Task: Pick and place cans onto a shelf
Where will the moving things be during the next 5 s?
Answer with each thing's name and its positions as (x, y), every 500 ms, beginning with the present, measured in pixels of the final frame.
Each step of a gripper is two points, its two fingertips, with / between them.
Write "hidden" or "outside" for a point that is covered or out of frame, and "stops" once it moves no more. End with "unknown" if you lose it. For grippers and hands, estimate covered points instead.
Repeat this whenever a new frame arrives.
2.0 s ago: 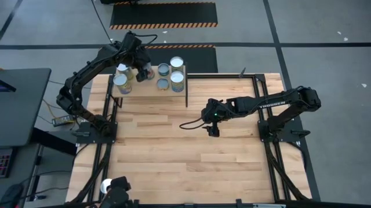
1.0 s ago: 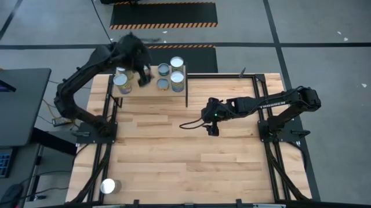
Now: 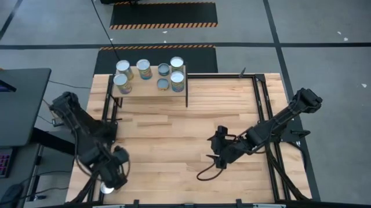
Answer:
tall can with blue label: (111, 186) hidden hidden hidden hidden hidden hidden (148, 80) (139, 86) stops
robot's left gripper: (113, 166)/(122, 180) (103, 177)/(114, 189) (101, 176)/(111, 190) (101, 178)/(110, 191) (105, 178)/(112, 189) (129, 149)/(130, 163) (152, 100)/(151, 113) (142, 70)/(143, 84) (135, 80)/(134, 92) stops
robot's right gripper: (207, 155)/(208, 140) (204, 152)/(206, 138) (203, 152)/(205, 137) (204, 153)/(205, 138) (204, 153)/(205, 139) (204, 157)/(205, 143) (206, 159)/(206, 145) (202, 140)/(203, 126) (200, 127)/(202, 113) stops

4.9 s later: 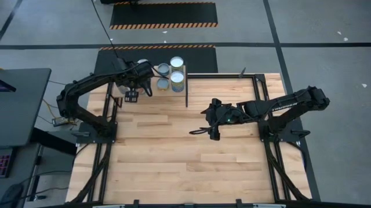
robot's left gripper: (136, 78)/(135, 91) (138, 78)/(137, 92) (139, 76)/(140, 90) (144, 77)/(143, 90) (143, 76)/(142, 89) (142, 75)/(141, 89) (143, 77)/(143, 90) (144, 75)/(145, 89) (143, 72)/(143, 86) (144, 75)/(143, 89) (143, 72)/(145, 85)

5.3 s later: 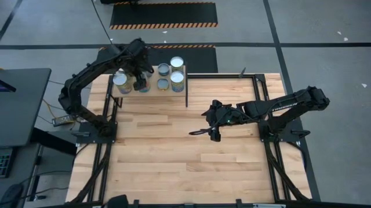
robot's left gripper: (142, 71)/(145, 83) (137, 66)/(142, 79) (132, 64)/(137, 77) (135, 66)/(140, 79) (135, 66)/(141, 79) (155, 80)/(158, 94) (158, 108)/(158, 121) (154, 114)/(156, 127) (156, 114)/(157, 128) (150, 118)/(148, 133) (146, 115)/(145, 130)
robot's right gripper: (201, 130)/(202, 116) (201, 130)/(202, 116) (201, 130)/(202, 116) (201, 130)/(202, 116) (199, 127)/(199, 112) (198, 132)/(196, 117) (210, 127)/(209, 112) (210, 115)/(212, 102) (217, 115)/(217, 108) (235, 115)/(234, 115) (233, 119)/(233, 119)

